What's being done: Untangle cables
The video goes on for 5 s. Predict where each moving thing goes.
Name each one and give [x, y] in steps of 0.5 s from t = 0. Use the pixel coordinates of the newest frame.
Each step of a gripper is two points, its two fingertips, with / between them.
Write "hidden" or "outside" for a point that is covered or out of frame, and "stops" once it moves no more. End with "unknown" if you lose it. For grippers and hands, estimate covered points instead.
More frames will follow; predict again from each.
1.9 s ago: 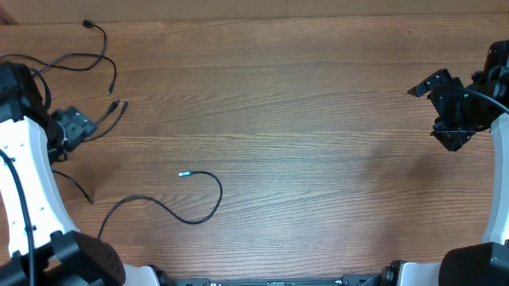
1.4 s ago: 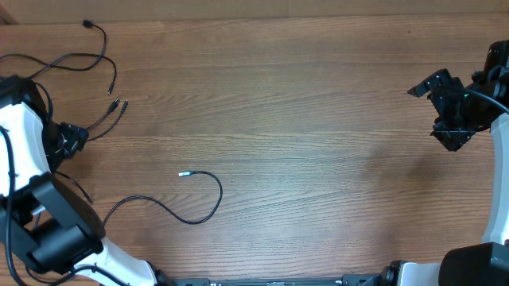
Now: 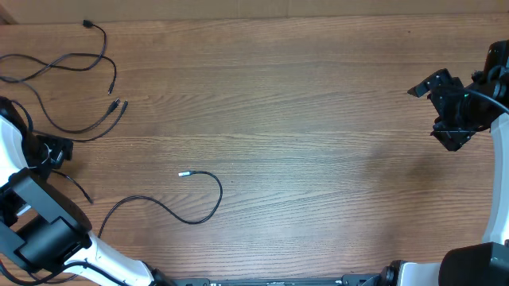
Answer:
black cable with silver plug: [123, 207] [123, 207] [123, 207] [123, 207] [123, 207] [123, 207] [123, 207] [125, 198] [138, 187] [136, 185] [134, 184]
robot's left gripper: [54, 191]/[68, 161] [56, 185]/[70, 155] [59, 182]/[73, 153] [62, 181]/[76, 152] [67, 178]/[83, 148] [68, 182]/[85, 154] [83, 182]/[85, 179] [93, 153]/[93, 153] [134, 150]/[151, 141] [111, 155]/[133, 142] [63, 171]/[84, 146]

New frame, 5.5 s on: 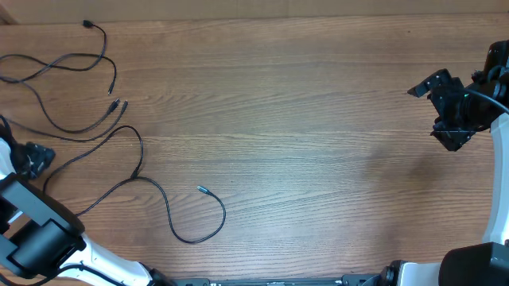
black cable with silver plug: [132, 182] [132, 182] [129, 182] [115, 180] [91, 180] [80, 180] [83, 182] [85, 185] [92, 194] [90, 192] [89, 188]
robot's left gripper: [20, 203]/[43, 169] [40, 217]/[59, 190] [41, 207]/[43, 203] [33, 202]/[33, 202] outside outside [38, 160]/[61, 140] [60, 165]/[85, 147] [75, 162]/[80, 159] [62, 152]/[62, 152] [64, 144]/[64, 144]

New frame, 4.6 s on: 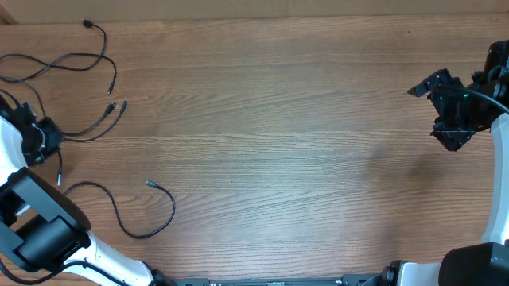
black cable with silver plug: [89, 191] [91, 190] [100, 199] [101, 202] [102, 203] [100, 203] [85, 206] [73, 203] [66, 200] stops
robot's left gripper: [56, 147]/[56, 147] [69, 147]/[69, 147] [95, 180]/[95, 180] [94, 191]/[102, 182] [83, 198]/[95, 186] [87, 197]/[96, 186] [84, 183]/[84, 183] [68, 174]/[68, 174] [71, 160]/[71, 160] [65, 184]/[80, 175] [59, 158]/[88, 136]

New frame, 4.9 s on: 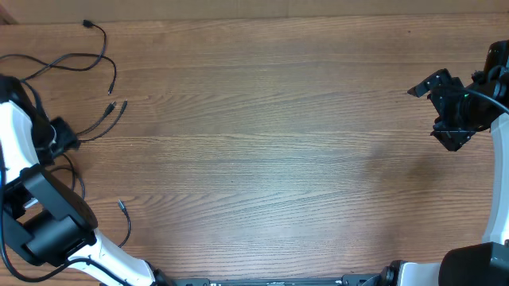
robot's left gripper: [56, 162]/[77, 148] [117, 157]/[135, 130] [152, 154]/[183, 138] [113, 185]/[151, 161] [107, 197]/[140, 170] [113, 207]/[136, 182] [120, 220]/[140, 196] [119, 220]/[133, 199] [122, 217]/[132, 203] [124, 214]/[129, 208] [132, 205]/[132, 205]

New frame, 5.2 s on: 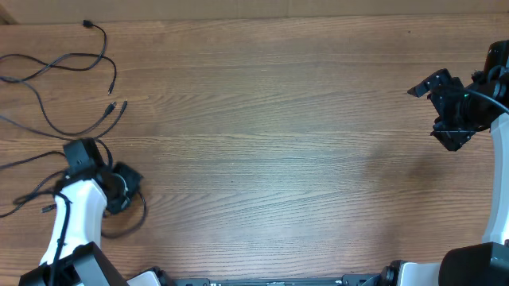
black cable with silver plug: [68, 195] [67, 191] [64, 188] [64, 188] [73, 188] [73, 188] [73, 188] [74, 186] [75, 180] [76, 175] [76, 173]
robot's left gripper: [134, 188]/[134, 188] [126, 170]/[126, 170] [101, 168]/[101, 168] [94, 170]/[94, 167] [90, 163]/[90, 153] [92, 196]/[107, 160] [86, 222]/[99, 185] [103, 226]/[114, 197] [110, 212]/[116, 192] [112, 194]/[117, 174] [114, 194]/[121, 163]

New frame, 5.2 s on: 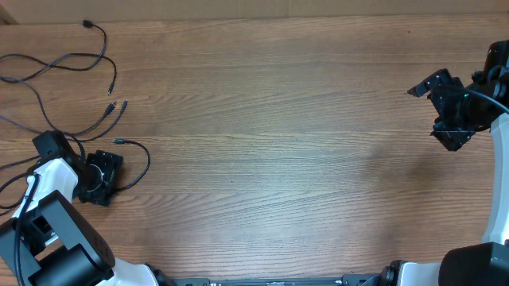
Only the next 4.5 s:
robot's left gripper: [113, 193]/[121, 166] [106, 208]/[112, 192] [104, 218]/[111, 199] [89, 203]/[98, 176] [59, 175]/[70, 139] [59, 176]/[72, 141] [61, 183]/[79, 155] [57, 179]/[77, 154] [60, 178]/[80, 155] [56, 181]/[76, 160]

